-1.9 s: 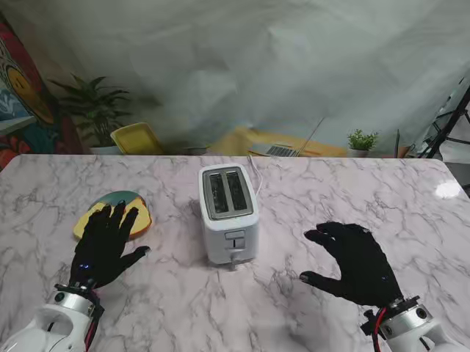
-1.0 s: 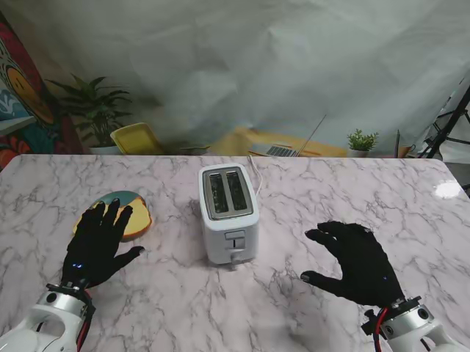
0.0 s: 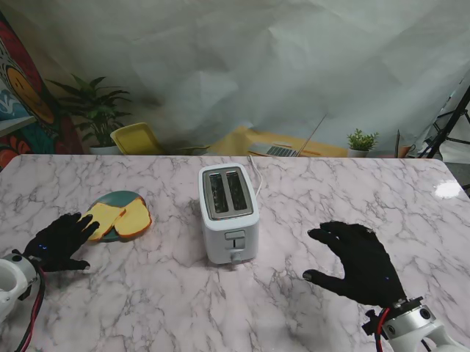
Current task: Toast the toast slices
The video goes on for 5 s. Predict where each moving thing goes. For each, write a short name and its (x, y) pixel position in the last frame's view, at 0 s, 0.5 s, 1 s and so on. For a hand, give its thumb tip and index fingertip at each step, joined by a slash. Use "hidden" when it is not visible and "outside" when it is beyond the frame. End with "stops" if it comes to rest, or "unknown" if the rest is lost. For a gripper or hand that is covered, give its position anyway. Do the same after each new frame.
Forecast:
toast slice with orange crust: (99, 222) (99, 222) (99, 222) (99, 221) (97, 222) (98, 217) (98, 201) (113, 181) (154, 180) (195, 179) (220, 181)
left black-gloved robot hand: (88, 265)/(98, 224) (78, 265)/(93, 227) (79, 254)/(100, 225) (87, 240)/(101, 226) (88, 235)/(99, 227) (89, 225)/(98, 218) (89, 199)/(98, 190) (99, 174)/(109, 167) (137, 173)/(150, 163) (175, 172)/(190, 160) (201, 173)/(215, 161)
right black-gloved robot hand: (304, 276)/(309, 233) (305, 275)/(310, 232) (305, 274)/(309, 232) (304, 274)/(309, 232) (305, 274)/(310, 232) (305, 273)/(310, 231) (305, 272)/(310, 231) (294, 269)/(300, 229) (267, 245)/(274, 203) (240, 221)/(248, 177) (224, 205)/(234, 163)

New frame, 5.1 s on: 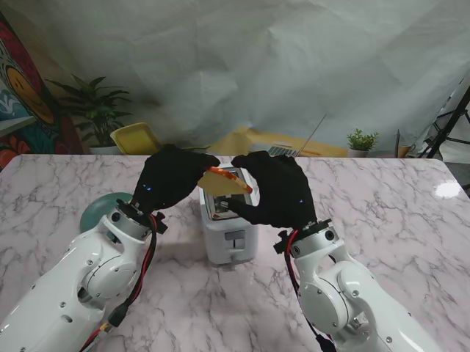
toast slice with orange crust: (222, 182) (222, 187) (227, 190) (233, 192) (239, 197) (243, 196) (236, 197) (238, 197) (241, 201) (242, 200) (239, 195)
left black-gloved robot hand: (205, 173)/(218, 162) (206, 177)/(219, 169) (211, 180)/(224, 171) (218, 178)/(228, 161) (218, 177)/(226, 151) (213, 197)/(215, 152) (209, 192)/(214, 159) (212, 195)/(212, 172) (216, 209)/(214, 182) (214, 212)/(218, 175) (213, 207)/(217, 172)
right black-gloved robot hand: (222, 203)/(233, 162) (210, 200)/(220, 163) (215, 192)/(230, 176) (227, 187)/(238, 178) (233, 188)/(242, 180) (237, 186)/(248, 179) (228, 191)/(241, 181) (232, 187)/(244, 178) stops

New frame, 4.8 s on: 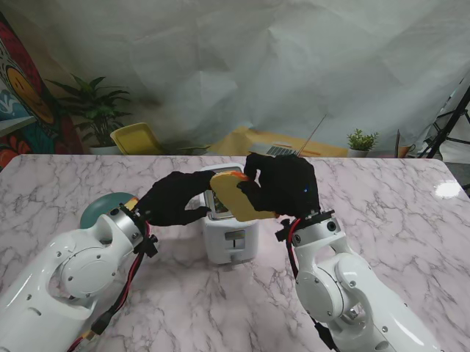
toast slice with orange crust: (242, 196) (235, 194) (231, 192) (229, 187) (230, 188) (229, 190) (228, 188) (230, 186) (234, 186) (239, 189) (241, 186)
left black-gloved robot hand: (209, 210)/(215, 174) (219, 203)/(220, 170) (225, 200)/(223, 172) (223, 193)/(217, 172) (222, 194)/(221, 180) (219, 199)/(225, 182) (223, 197)/(224, 178) (225, 191)/(222, 177) (224, 186)/(220, 175) (221, 187)/(219, 164) (209, 195)/(204, 156)
right black-gloved robot hand: (238, 185)/(249, 178) (232, 188)/(243, 180) (227, 190)/(237, 181) (229, 190)/(238, 181) (227, 195)/(236, 174) (220, 200)/(223, 172) (223, 193)/(227, 176) (231, 189)/(236, 177) (239, 193)/(243, 181) (239, 185)/(245, 170) (239, 172)/(246, 156)

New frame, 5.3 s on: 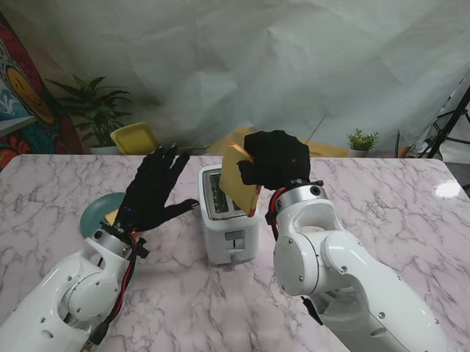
toast slice with orange crust: (240, 180) (239, 177) (241, 178) (241, 179) (236, 180) (241, 172) (247, 164) (241, 171) (242, 173) (239, 177) (239, 180)
left black-gloved robot hand: (198, 204)/(187, 155) (192, 228)/(181, 181) (178, 226)/(178, 182) (163, 207)/(170, 161) (162, 204)/(171, 157) (172, 205)/(181, 157) (177, 204)/(187, 156) (178, 204)/(189, 155) (177, 206)/(188, 158) (180, 207)/(192, 158) (186, 208)/(199, 160)
right black-gloved robot hand: (239, 164)/(248, 150) (237, 161)/(247, 147) (237, 163)/(247, 150) (231, 162)/(242, 152) (228, 159)/(241, 150) (236, 150)/(249, 141) (243, 144)/(255, 136) (236, 151)/(249, 144) (238, 153)/(249, 145) (235, 158)/(247, 150) (233, 162)/(245, 155)

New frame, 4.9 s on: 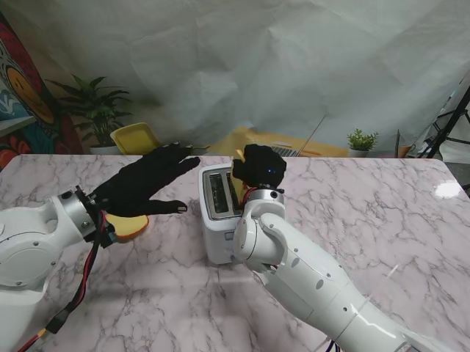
toast slice with orange crust: (239, 180) (237, 184) (236, 186) (234, 187) (233, 187) (237, 186) (238, 185) stops
left black-gloved robot hand: (186, 208)/(199, 160) (187, 209)/(201, 161) (187, 209)/(201, 161) (189, 209)/(201, 160) (190, 208)/(202, 159) (190, 208)/(202, 159) (189, 209)/(200, 159) (184, 207)/(193, 158) (173, 209)/(176, 162) (146, 227)/(142, 184) (131, 244)/(130, 205)
right black-gloved robot hand: (234, 161)/(246, 154) (229, 169)/(241, 160) (225, 171)/(240, 162) (222, 177)/(237, 165) (220, 182)/(236, 168) (225, 184)/(243, 167) (222, 181)/(247, 155) (222, 167)/(255, 134) (224, 177)/(250, 125) (244, 238)/(251, 178) (246, 253)/(249, 192)

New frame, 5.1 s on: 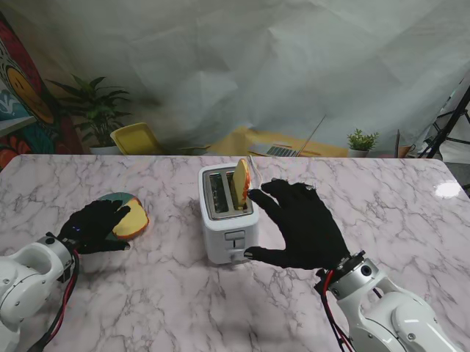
toast slice with orange crust: (128, 219) (128, 219) (128, 219) (128, 218) (130, 217) (127, 215) (122, 203) (127, 177) (143, 160) (166, 162) (184, 159)
left black-gloved robot hand: (128, 246)/(129, 209) (130, 257)/(131, 221) (133, 251)/(137, 218) (134, 242)/(141, 216) (134, 232)/(143, 216) (134, 222)/(140, 213) (122, 197)/(125, 185) (123, 164)/(118, 151) (140, 144)/(130, 132) (162, 144)/(150, 133) (177, 141)/(164, 132)
right black-gloved robot hand: (245, 254)/(249, 194) (245, 249)/(250, 191) (246, 249)/(251, 191) (247, 248)/(253, 192) (248, 247)/(254, 193) (248, 245)/(254, 191) (246, 249)/(246, 194) (243, 242)/(236, 185) (240, 242)/(231, 185) (243, 245)/(226, 189) (248, 247)/(226, 191)

